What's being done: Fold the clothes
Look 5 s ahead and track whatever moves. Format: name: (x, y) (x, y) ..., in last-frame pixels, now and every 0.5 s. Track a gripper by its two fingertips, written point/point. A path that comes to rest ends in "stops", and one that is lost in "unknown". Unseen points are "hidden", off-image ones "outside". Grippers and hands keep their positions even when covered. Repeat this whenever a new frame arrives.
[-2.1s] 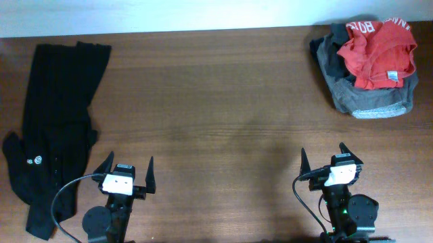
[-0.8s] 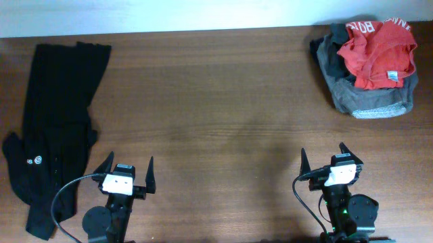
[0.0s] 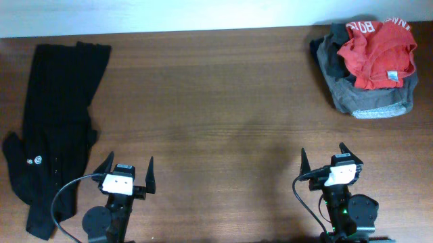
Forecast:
robot's left gripper: (114, 153)/(150, 158) (114, 153)/(150, 158) (108, 155)/(145, 156) (108, 154)/(145, 156) (128, 146)/(164, 160) (120, 130)/(158, 145) (107, 103)/(142, 108) (105, 110)/(127, 108) (93, 125)/(115, 121) (87, 132)/(109, 129) (83, 139)/(102, 135)
robot's right gripper: (304, 149)/(340, 144) (303, 149)/(340, 144) (304, 149)/(340, 143) (305, 146)/(342, 140) (301, 146)/(338, 136) (299, 116)/(335, 101) (287, 83)/(316, 78) (271, 83)/(290, 82) (261, 88)/(280, 86) (255, 91)/(275, 88) (255, 91)/(275, 88)

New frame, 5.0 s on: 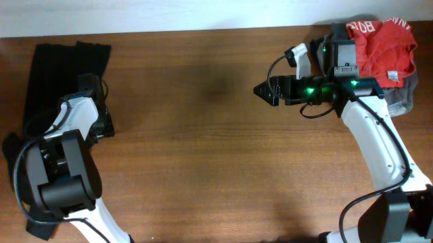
black shirt with white logo: (55, 134) (59, 129) (80, 113) (145, 99) (173, 95) (176, 96) (179, 97) (184, 99) stops
robot's left gripper: (82, 139)/(102, 135) (93, 135)/(93, 135) (120, 88)/(120, 88) (153, 38)/(153, 38) (171, 34)/(171, 34) (180, 45)/(180, 45) (193, 47)/(193, 47) (205, 50)/(205, 50) (193, 42)/(195, 42) (179, 34)/(192, 38) (158, 62)/(169, 64)
robot's right gripper: (255, 91)/(275, 88) (255, 91)/(275, 88) (261, 88)/(280, 87) (271, 85)/(290, 84) (251, 92)/(271, 80) (221, 70)/(239, 60) (199, 68)/(216, 63) (211, 60)/(216, 60) (243, 66)/(243, 66) (283, 79)/(283, 79) (281, 92)/(281, 92)

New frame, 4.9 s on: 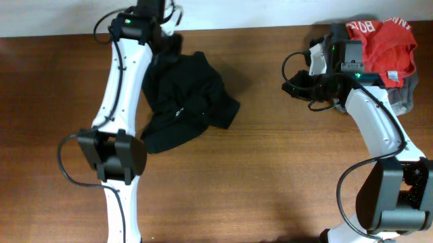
black shirt with white logo: (184, 101) (183, 100) (183, 99) (185, 100) (202, 99) (232, 97) (237, 98) (236, 98) (229, 100) (217, 102) (208, 104)
robot's left gripper: (163, 51)/(176, 54) (140, 59)/(155, 59) (132, 61)/(148, 60) (134, 66)/(150, 65) (134, 66)/(150, 65) (134, 61)/(150, 60) (145, 79)/(157, 79) (151, 96)/(151, 96) (140, 111)/(140, 111) (116, 118)/(116, 118) (111, 118)/(111, 118)
robot's right gripper: (283, 88)/(283, 88) (228, 99)/(232, 98) (215, 112)/(227, 111) (211, 124)/(213, 124) (259, 110)/(260, 110) (300, 101)/(316, 103) (279, 88)/(298, 88) (275, 89)/(294, 89) (274, 89)/(295, 88) (271, 82)/(295, 81) (269, 79)/(292, 78)

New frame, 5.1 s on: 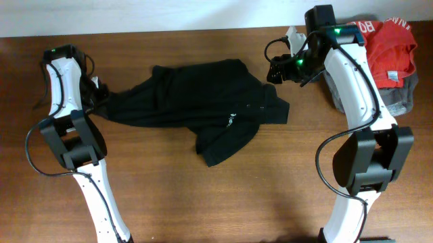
black shirt with white logo: (206, 104) (205, 102) (197, 99) (192, 98) (192, 98) (192, 98) (191, 97) (186, 89) (194, 80) (199, 82) (200, 94)
robot's left gripper: (111, 115)/(111, 115) (109, 70)/(109, 70) (97, 48)/(97, 48) (96, 45)/(96, 45) (96, 45)/(96, 45) (96, 46)/(96, 46) (96, 46)/(96, 46) (81, 48)/(81, 48) (74, 43)/(74, 43) (40, 30)/(40, 30) (11, 98)/(11, 98)
robot's right gripper: (268, 79)/(291, 78) (274, 75)/(299, 74) (278, 92)/(304, 90) (226, 129)/(248, 119) (195, 167)/(211, 146) (189, 157)/(203, 138) (200, 150)/(200, 149) (247, 84)/(248, 84) (314, 52)/(314, 52) (341, 51)/(341, 51) (374, 104)/(374, 104)

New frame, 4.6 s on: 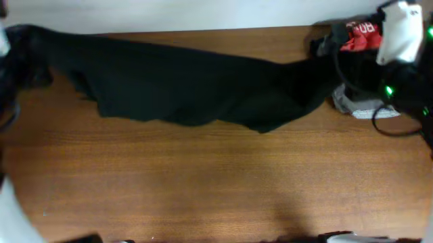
black shirt with white logo: (200, 82) (200, 97) (201, 111) (202, 123) (204, 124) (204, 124) (205, 124) (205, 124) (206, 122) (208, 112) (213, 92)
robot's left gripper: (26, 37)/(26, 37) (20, 103)/(20, 103) (70, 69)/(70, 69) (123, 59)/(123, 59) (138, 70)/(149, 69) (138, 80)/(149, 79) (138, 81)/(146, 81) (143, 84)/(143, 84) (141, 81)/(141, 81) (133, 60)/(133, 60) (131, 58)/(131, 58)
robot's right gripper: (347, 59)/(347, 59) (379, 111)/(379, 111) (322, 68)/(323, 68) (283, 69)/(283, 69) (279, 69)/(279, 69) (280, 70)/(280, 70) (280, 71)/(280, 71) (280, 71)/(280, 71) (280, 71)/(280, 71) (280, 72)/(280, 72) (285, 68)/(285, 68)

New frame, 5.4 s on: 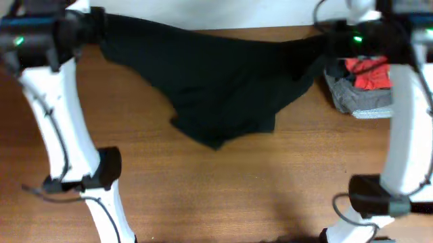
black shirt with white logo: (218, 76) (196, 78) (220, 138) (206, 93) (206, 93) (206, 81) (220, 122) (210, 150) (214, 146) (219, 142) (223, 138)
robot's left gripper: (94, 25)/(94, 25) (53, 31)/(53, 31) (47, 44)/(47, 44) (97, 49)/(97, 49) (120, 56)/(120, 56) (100, 38)/(100, 38) (56, 58)/(56, 58) (71, 81)/(71, 81) (115, 81)/(115, 81) (134, 85)/(134, 85) (141, 100)/(144, 100)
robot's right gripper: (330, 42)/(330, 42) (388, 71)/(389, 71) (407, 104)/(407, 104) (344, 61)/(345, 61) (309, 62)/(309, 62) (336, 50)/(336, 50) (399, 94)/(399, 94) (376, 110)/(376, 110) (331, 97)/(331, 97) (315, 93)/(316, 93) (310, 95)/(310, 95)

